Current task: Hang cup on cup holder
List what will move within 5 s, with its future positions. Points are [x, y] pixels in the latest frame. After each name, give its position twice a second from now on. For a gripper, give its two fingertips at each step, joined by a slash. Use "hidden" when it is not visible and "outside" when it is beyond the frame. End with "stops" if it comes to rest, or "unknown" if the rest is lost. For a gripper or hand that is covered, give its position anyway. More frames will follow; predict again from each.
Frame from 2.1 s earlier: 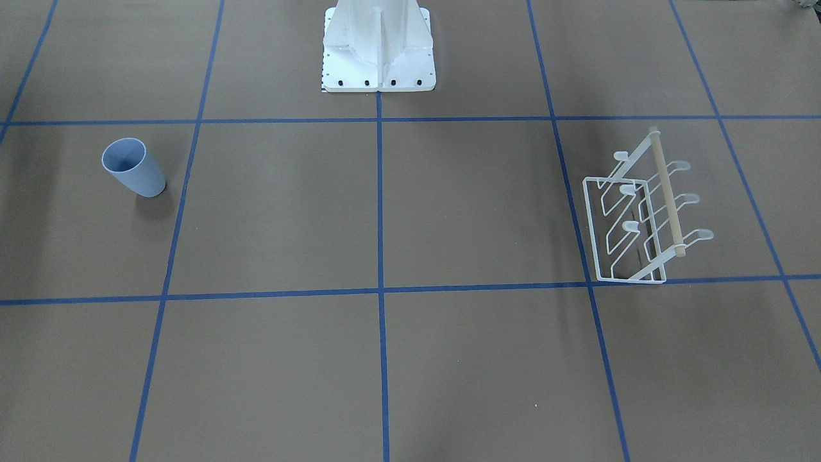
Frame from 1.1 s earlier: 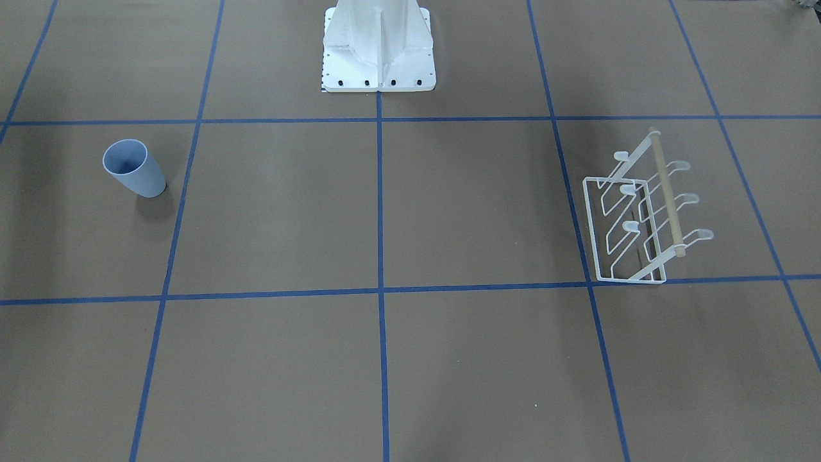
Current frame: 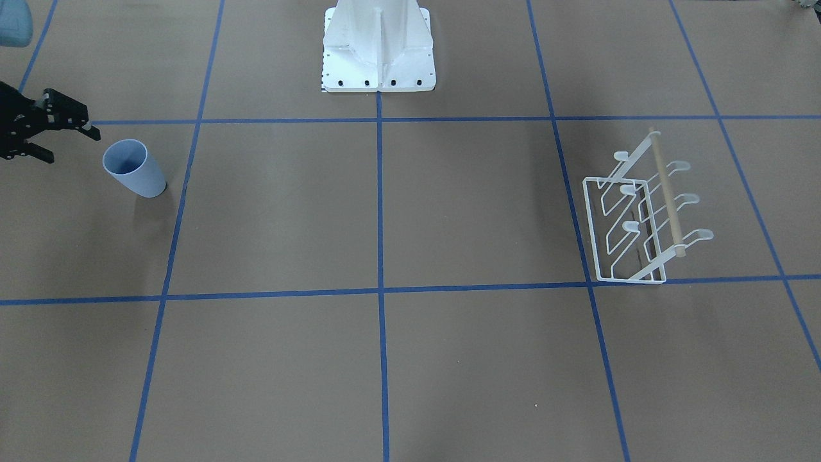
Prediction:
light blue cup: [135, 168] [135, 168] [135, 168] [135, 168] [137, 166] [140, 164] [149, 160] [176, 147] [214, 118] [251, 88] [261, 55]
robot's left gripper: outside outside outside outside outside outside outside outside [804, 210]/[761, 202] [688, 204]/[661, 195] [578, 167]/[555, 151]
robot's right gripper: [95, 139]/[52, 159] [127, 133]/[86, 153] [121, 148]/[78, 165] [119, 156]/[76, 172] [127, 162]/[86, 176] [126, 164]/[104, 173] [122, 163]/[120, 164] [161, 158]/[160, 160] [210, 145]/[208, 146] [234, 103]/[233, 105] [241, 58]/[241, 60]

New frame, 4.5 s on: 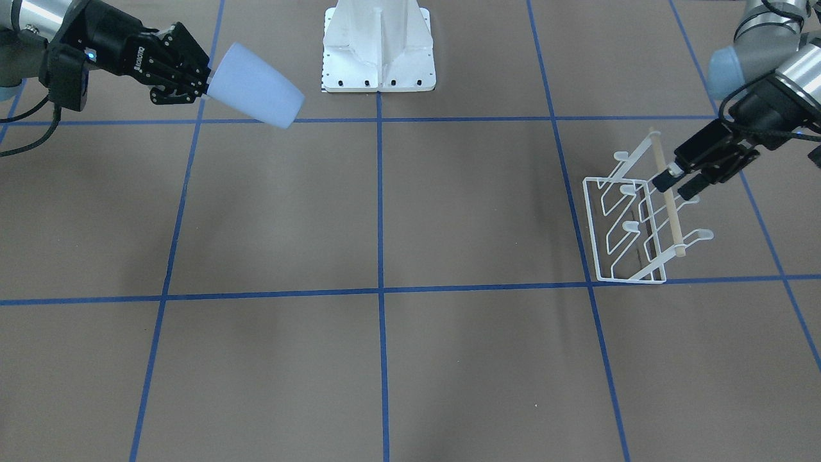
light blue cup: [254, 86] [262, 52] [270, 18] hidden hidden hidden hidden hidden hidden hidden hidden
robot's left gripper: [678, 202]/[651, 193] [572, 163]/[549, 145] [444, 97]/[425, 59] [384, 28]/outside [361, 7]/outside outside outside outside outside outside outside
robot's right gripper: [235, 99]/[235, 101] [242, 55]/[241, 58] [263, 22]/[263, 26] [277, 6]/[278, 9] outside outside outside outside outside outside outside

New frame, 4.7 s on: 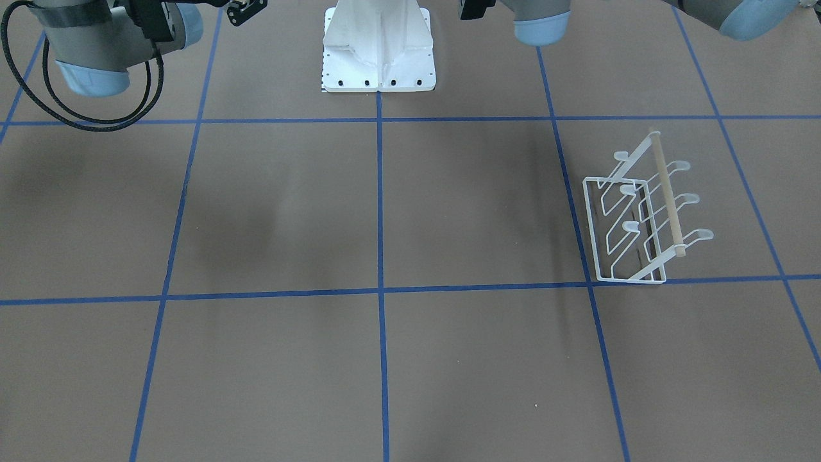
light blue cup: hidden hidden hidden hidden hidden [420, 107] [499, 144] [572, 176] [618, 192] [665, 208] [654, 214]
robot's left gripper: outside outside outside outside [376, 34]/[362, 1] [462, 120]/[435, 100] [566, 157]/[532, 146] [655, 173]/[617, 167] [702, 190]/[658, 188] [698, 206]/[653, 206] [685, 209]/[641, 209]
robot's right gripper: outside outside/[298, 7] outside/[278, 24] [220, 7]/[225, 71] [127, 112]/[120, 161] [6, 210]/outside outside outside outside outside outside

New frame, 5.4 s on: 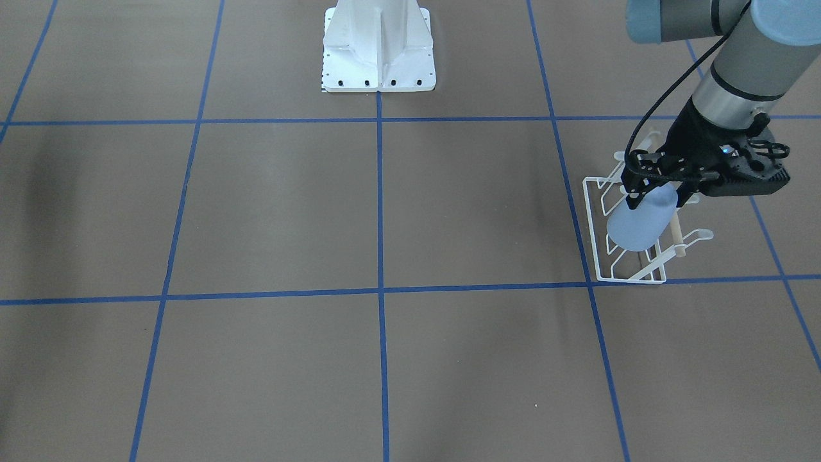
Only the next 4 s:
light blue cup: [641, 218] [637, 222] [633, 225] [623, 232] [611, 240] stops
robot's left gripper: [673, 208]/[631, 209] [672, 216]/[631, 217] [663, 217]/[621, 219] [689, 218]/[630, 220] [807, 221]/[741, 222] outside outside outside outside

